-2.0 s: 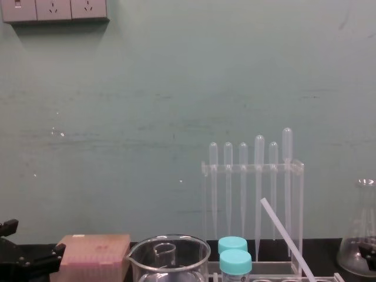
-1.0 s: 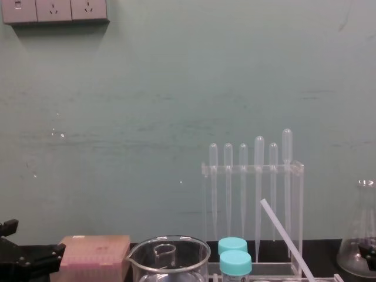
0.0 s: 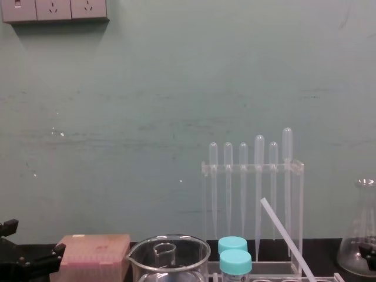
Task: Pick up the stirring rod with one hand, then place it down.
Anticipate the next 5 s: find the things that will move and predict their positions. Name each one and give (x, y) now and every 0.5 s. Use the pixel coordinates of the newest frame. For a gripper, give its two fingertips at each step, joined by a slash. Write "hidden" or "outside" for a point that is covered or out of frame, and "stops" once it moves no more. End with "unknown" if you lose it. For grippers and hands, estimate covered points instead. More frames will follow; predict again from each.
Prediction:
white stirring rod: (304, 266) (304, 266) (304, 266) (304, 266) (304, 266) (304, 266) (304, 266) (304, 266) (304, 265) (305, 203) (318, 167)
right gripper: (361, 249)/(375, 225) (359, 239)/(375, 215) (338, 201)/(363, 176) (264, 221)/(296, 192) (249, 232)/(281, 206) (249, 241)/(279, 218) (251, 240)/(276, 223) (260, 235)/(271, 227) (265, 232)/(270, 228) (269, 159)/(273, 154) (289, 120)/(294, 115)

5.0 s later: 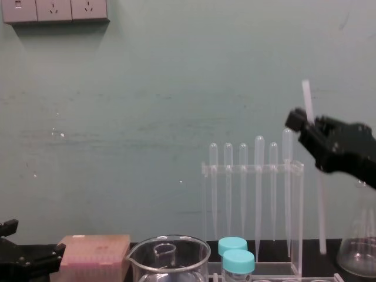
white stirring rod: (318, 167) (324, 191) (323, 191) (323, 190) (323, 190) (323, 190) (323, 190) (323, 190) (323, 190) (320, 198) (315, 211)
right gripper: (289, 120)/(294, 115) (295, 145)/(301, 139) (294, 144)/(300, 139) (294, 143)/(300, 139) (294, 143)/(300, 139) (294, 143)/(300, 139) (294, 143)/(300, 139) (294, 143)/(300, 139) (294, 143)/(300, 139) (290, 152)/(296, 147) (283, 166)/(289, 161)

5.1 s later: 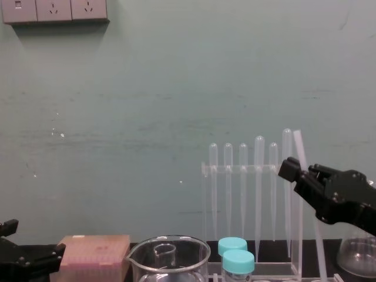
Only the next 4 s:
white stirring rod: (314, 213) (310, 246) (309, 261) (308, 262) (306, 265) stops
right gripper: (282, 169)/(287, 163) (276, 205)/(281, 199) (272, 221)/(278, 215) (269, 221)/(278, 213) (260, 222)/(283, 207) (271, 216)/(298, 195) (345, 223)/(363, 201) (362, 247)/(375, 223) (362, 251)/(375, 227)

